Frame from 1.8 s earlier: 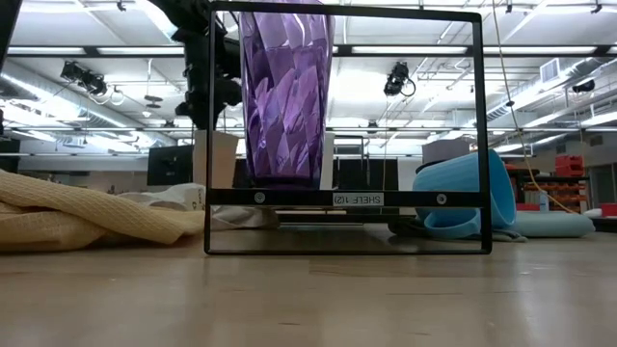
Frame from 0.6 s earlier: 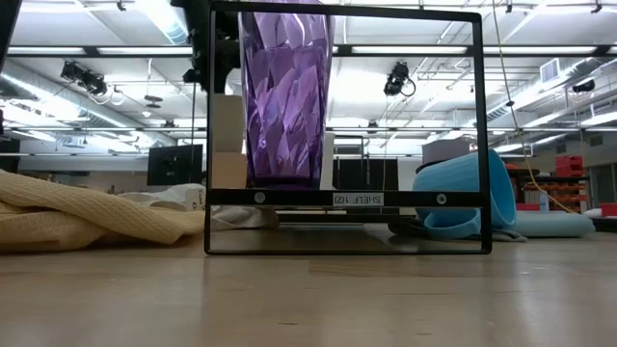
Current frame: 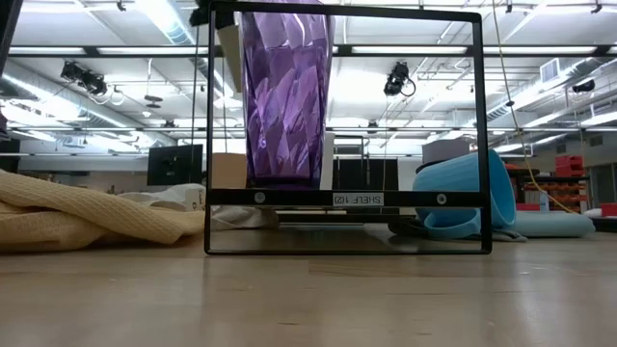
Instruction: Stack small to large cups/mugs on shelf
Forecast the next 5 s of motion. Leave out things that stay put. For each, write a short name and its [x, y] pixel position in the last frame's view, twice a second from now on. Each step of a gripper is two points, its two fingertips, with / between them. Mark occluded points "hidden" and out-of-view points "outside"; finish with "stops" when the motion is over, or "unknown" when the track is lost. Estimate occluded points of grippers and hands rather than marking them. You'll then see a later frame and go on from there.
beige cup: [243, 58] hidden hidden hidden hidden [335, 115] [339, 84] [344, 54] hidden hidden hidden
robot's left gripper: [236, 41]/[236, 41] [264, 19]/[264, 19] [277, 65]/[277, 64] [284, 74]/[284, 74] [290, 102]/[290, 102] [303, 109]/[303, 109] [294, 80]/[294, 79] [300, 27]/[300, 27] outside outside outside

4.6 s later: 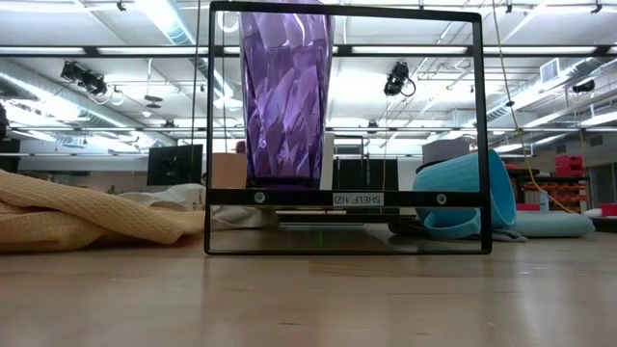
robot's left gripper: outside outside outside [260, 28]/[260, 28] [259, 82]/[259, 82] [269, 103]/[269, 103] [269, 107]/[269, 107] [267, 104]/[267, 104] [274, 126]/[274, 126] [273, 126]/[276, 125] [278, 125]/[288, 121]

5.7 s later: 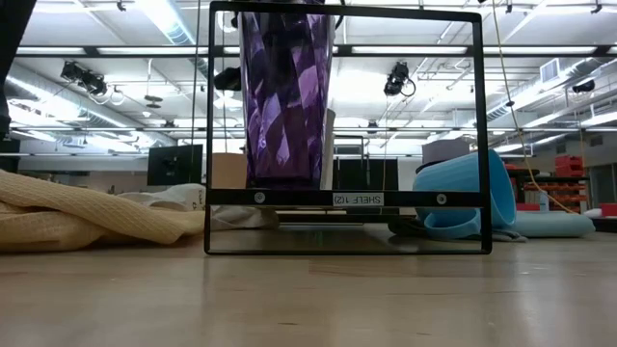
robot's left gripper: [281, 118]/[292, 114] [288, 97]/[298, 92] [310, 42]/[318, 36] [296, 40]/[301, 34] [295, 65]/[300, 58] [293, 96]/[298, 90] [295, 115]/[299, 111] [287, 125]/[291, 123] [281, 127]/[283, 125] [276, 127]/[279, 126] [272, 128]/[275, 126]
robot's right gripper: outside outside [453, 14]/[453, 15] [476, 74]/[476, 75] [446, 64]/[447, 65] [438, 42]/[439, 44] [434, 23]/[435, 24] stops

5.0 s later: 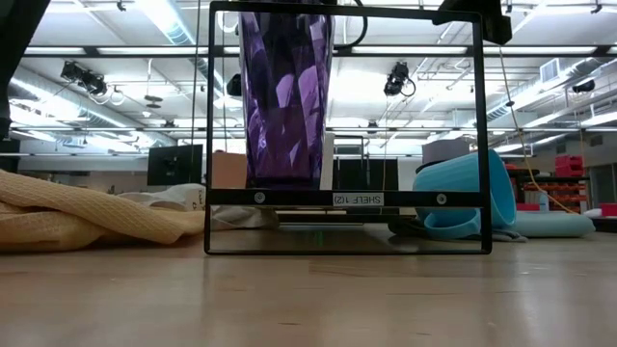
robot's left gripper: [272, 128]/[275, 126] [277, 121]/[282, 117] [329, 48]/[333, 42] outside outside outside stops
robot's right gripper: [434, 23]/[435, 25] [434, 23]/[435, 25] [440, 20]/[440, 22] [482, 51]/[483, 52] outside outside [535, 104]/[531, 104] [527, 62]/[518, 65] [523, 87]/[514, 89] [517, 95]/[489, 102] [497, 118]/[468, 116]

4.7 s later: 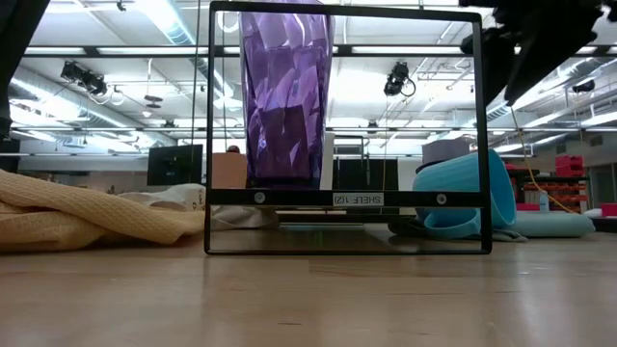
light blue mug: [465, 194] [465, 194] [465, 194] [464, 194] [463, 193] [457, 189] [453, 187] [452, 186] [451, 179] [439, 145] [427, 110]
robot's right gripper: [506, 103]/[480, 108] [499, 120]/[467, 115] [501, 122]/[466, 115] [501, 144]/[464, 135] [484, 156]/[454, 146] [463, 153]/[439, 143] [449, 153]/[428, 144] [443, 154]/[431, 150] [436, 155]/[434, 154] [442, 153]/[441, 153] [417, 94]/[416, 94]

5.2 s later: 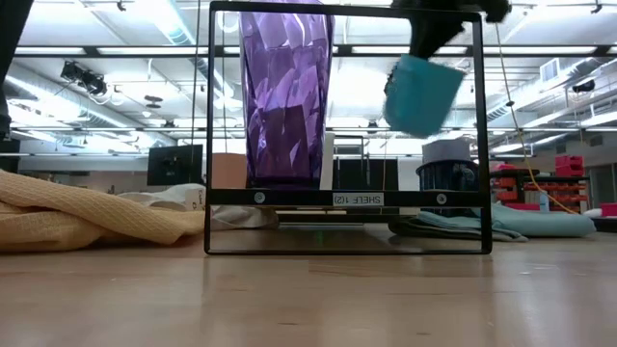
light blue mug: [422, 96] [369, 70] [337, 77] [319, 99] [301, 120] [297, 121] [303, 138] [301, 149] [299, 158] hidden hidden
robot's right gripper: [411, 71]/[410, 71] [371, 56]/[371, 56] [349, 66]/[349, 66] [335, 94]/[335, 94] [321, 107]/[321, 107] [319, 106]/[320, 106] [326, 125]/[326, 125] [320, 137]/[320, 137] [318, 140]/[318, 141] stops

